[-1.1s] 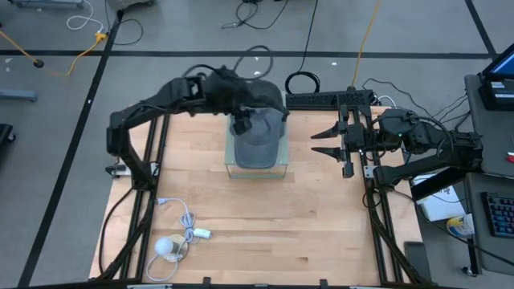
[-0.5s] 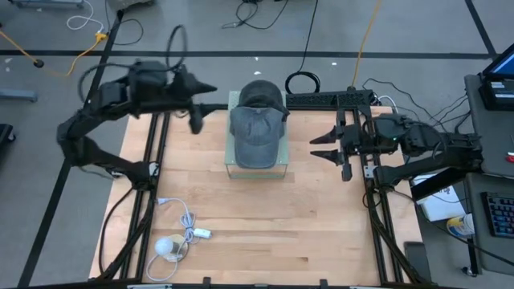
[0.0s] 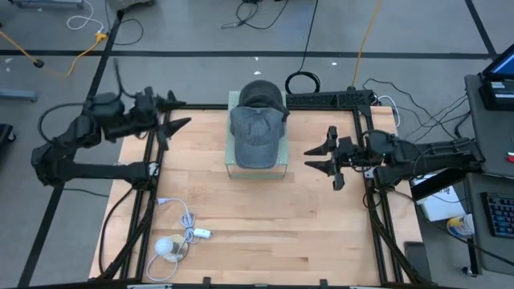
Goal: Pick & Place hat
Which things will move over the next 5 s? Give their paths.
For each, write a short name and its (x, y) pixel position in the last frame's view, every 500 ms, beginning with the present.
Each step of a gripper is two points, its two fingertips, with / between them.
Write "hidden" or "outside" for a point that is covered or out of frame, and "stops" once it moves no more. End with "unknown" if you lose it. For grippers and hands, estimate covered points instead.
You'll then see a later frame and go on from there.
robot's left gripper: (189, 103)/(194, 118) (180, 120)/(184, 131) (184, 130)/(187, 140) (188, 132)/(192, 142) (196, 140)/(199, 150) (197, 143)/(201, 153) (201, 147)/(204, 157) stops
robot's right gripper: (304, 161)/(304, 153) (307, 167)/(306, 160) (315, 171)/(314, 165) (319, 173)/(318, 166) (318, 175)/(317, 169) (318, 177)/(318, 171) (318, 174)/(319, 168) (319, 169)/(318, 163) stops

